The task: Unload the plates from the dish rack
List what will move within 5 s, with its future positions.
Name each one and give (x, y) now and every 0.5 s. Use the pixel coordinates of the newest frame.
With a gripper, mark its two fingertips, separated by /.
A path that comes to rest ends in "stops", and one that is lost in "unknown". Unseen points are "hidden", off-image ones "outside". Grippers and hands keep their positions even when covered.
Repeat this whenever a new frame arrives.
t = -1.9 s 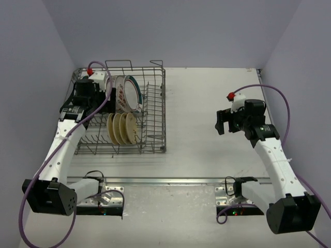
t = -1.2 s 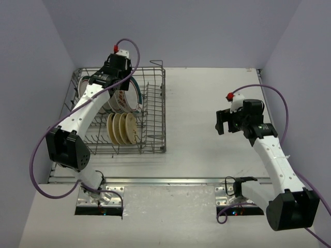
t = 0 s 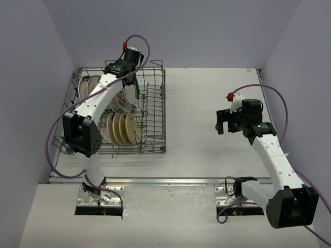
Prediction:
white plate with green and red rim: (131, 88) (129, 67) (148, 87) (168, 108) (177, 105) (195, 94) (197, 97) (196, 98) stops
white plate with red characters: (124, 94) (124, 94) (124, 94) (124, 94) (124, 94) (124, 94) (124, 94) (124, 94) (124, 94) (123, 89) (126, 72)
robot's left gripper: (123, 80)/(123, 80) (116, 61)/(116, 61) (150, 90)/(150, 90) (157, 97)/(157, 97) (148, 85)/(160, 94) (116, 53)/(138, 58) (110, 69)/(126, 70) (111, 85)/(120, 85) (113, 89)/(119, 89) (115, 92)/(115, 92) (108, 64)/(108, 64)
robot's right gripper: (216, 127)/(233, 123) (213, 112)/(229, 107) (198, 85)/(208, 84) (183, 96)/(189, 91) (186, 97)/(186, 97) (219, 87)/(219, 87) (208, 94)/(208, 94) (204, 92)/(215, 97) (209, 87)/(222, 94) (211, 81)/(225, 87) (204, 78)/(218, 80)

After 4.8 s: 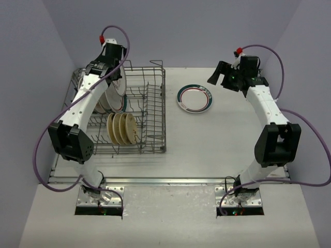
white plate with red characters: (119, 77) (139, 63) (161, 91) (162, 96) (202, 82) (199, 94) (196, 97) stops
white plate with green and red rim: (116, 95) (116, 95) (116, 95) (116, 95) (116, 95) (116, 95) (116, 95) (116, 95) (116, 95) (114, 84) (125, 73)
robot's left gripper: (110, 75)/(110, 75) (127, 66)/(127, 66) (150, 92)/(150, 92) (148, 91)/(150, 92) (111, 64)/(132, 68) (98, 71)/(120, 71) (94, 79)/(113, 79) (100, 87)/(111, 87) (107, 94)/(110, 94) (104, 85)/(105, 85) (122, 67)/(122, 67)
robot's right gripper: (208, 80)/(223, 85) (191, 74)/(201, 70) (179, 80)/(181, 78) (176, 86)/(176, 86) (218, 80)/(218, 80) (211, 93)/(211, 93) (204, 91)/(213, 96) (212, 80)/(227, 83) (213, 83)/(229, 87) (209, 81)/(224, 86) (195, 85)/(206, 83)

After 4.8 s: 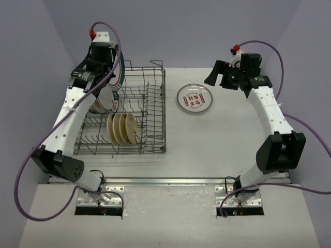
white plate with green and red rim: (115, 69) (137, 79) (160, 89) (192, 82) (196, 92) (195, 96) stops
white plate with lettered green rim: (108, 95) (108, 95) (108, 95) (108, 95) (108, 95) (108, 95) (108, 95) (108, 95) (108, 94) (107, 80) (120, 64)
robot's left gripper: (103, 69)/(103, 69) (143, 83)/(143, 83) (150, 93)/(150, 93) (120, 72)/(139, 75) (104, 74)/(125, 75) (94, 79)/(116, 80) (87, 89)/(104, 88) (95, 93)/(108, 92) (100, 97)/(106, 97) (97, 90)/(97, 90) (92, 58)/(92, 58)
robot's right gripper: (205, 81)/(220, 84) (186, 87)/(194, 81) (178, 86)/(178, 86) (208, 78)/(208, 78) (209, 93)/(209, 93) (207, 89)/(216, 93) (202, 86)/(218, 84) (206, 84)/(222, 83) (205, 85)/(221, 84) (204, 86)/(220, 86) (199, 80)/(214, 80)

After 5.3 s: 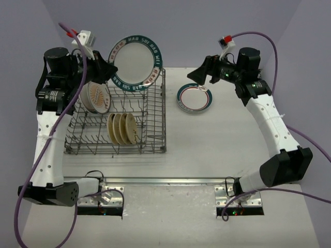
white plate with lettered green rim: (135, 64) (153, 85) (195, 72) (202, 81) (194, 91) (193, 97) stops
white plate with orange sunburst: (99, 95) (99, 95) (99, 95) (99, 95) (99, 95) (99, 95) (99, 95) (99, 95) (100, 94) (105, 83) (116, 61)
robot's left gripper: (116, 67)/(116, 67) (138, 86)/(138, 86) (121, 79)/(137, 83) (104, 74)/(124, 75) (105, 81)/(125, 81) (104, 83)/(123, 83) (86, 82)/(106, 80) (86, 94)/(100, 92) (89, 95)/(96, 94) (87, 88)/(87, 88) (93, 58)/(93, 58)
robot's right gripper: (188, 75)/(200, 71) (164, 86)/(173, 79) (197, 75)/(197, 75) (212, 84)/(212, 84) (203, 94)/(203, 94) (199, 94)/(207, 100) (206, 86)/(222, 86) (210, 85)/(227, 84) (209, 87)/(225, 86) (206, 87)/(222, 86) (194, 80)/(206, 77)

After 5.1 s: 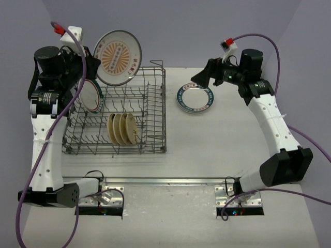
white plate with orange sunburst: (117, 58) (154, 87) (167, 87) (204, 81) (198, 93) (193, 96) stops
white plate with green and red rim: (91, 95) (91, 95) (91, 95) (91, 95) (91, 95) (91, 95) (91, 95) (91, 94) (90, 83) (105, 53) (152, 91)
robot's left gripper: (99, 59)/(99, 59) (137, 85)/(137, 85) (121, 78)/(137, 84) (96, 73)/(117, 73) (93, 77)/(114, 76) (81, 81)/(102, 79) (78, 88)/(91, 87) (82, 90)/(87, 89) (76, 79)/(77, 79) (98, 54)/(98, 54) (139, 85)/(139, 85)
robot's right gripper: (192, 78)/(204, 74) (169, 86)/(176, 79) (188, 78)/(188, 78) (214, 87)/(214, 87) (207, 91)/(211, 94) (197, 93)/(212, 91) (208, 85)/(226, 82) (208, 89)/(225, 86) (207, 88)/(224, 85) (192, 79)/(204, 73) (171, 83)/(179, 74)

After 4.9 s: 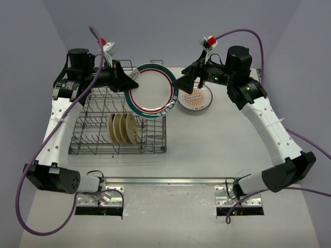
white plate with green and red rim: (151, 90) (156, 94) (198, 77) (197, 90) (196, 95) stops
small cream plate with dark patch: (114, 129) (114, 129) (114, 129) (114, 129) (114, 129) (114, 129) (114, 129) (114, 129) (114, 129) (112, 127) (108, 88)
robot's left gripper: (138, 84)/(138, 84) (141, 86)/(144, 89) (124, 76)/(140, 81) (111, 89)/(129, 90) (107, 94)/(126, 95) (108, 101)/(124, 103) (104, 117)/(116, 118) (101, 121)/(110, 120) (105, 124)/(110, 124) (106, 122)/(107, 122) (98, 86)/(99, 86)
robot's right gripper: (172, 83)/(181, 73) (171, 86)/(171, 86) (214, 75)/(214, 75) (210, 92)/(210, 92) (207, 93)/(211, 96) (207, 86)/(222, 89) (214, 81)/(232, 83) (214, 87)/(232, 89) (214, 87)/(232, 89) (213, 86)/(231, 88) (198, 83)/(212, 82)

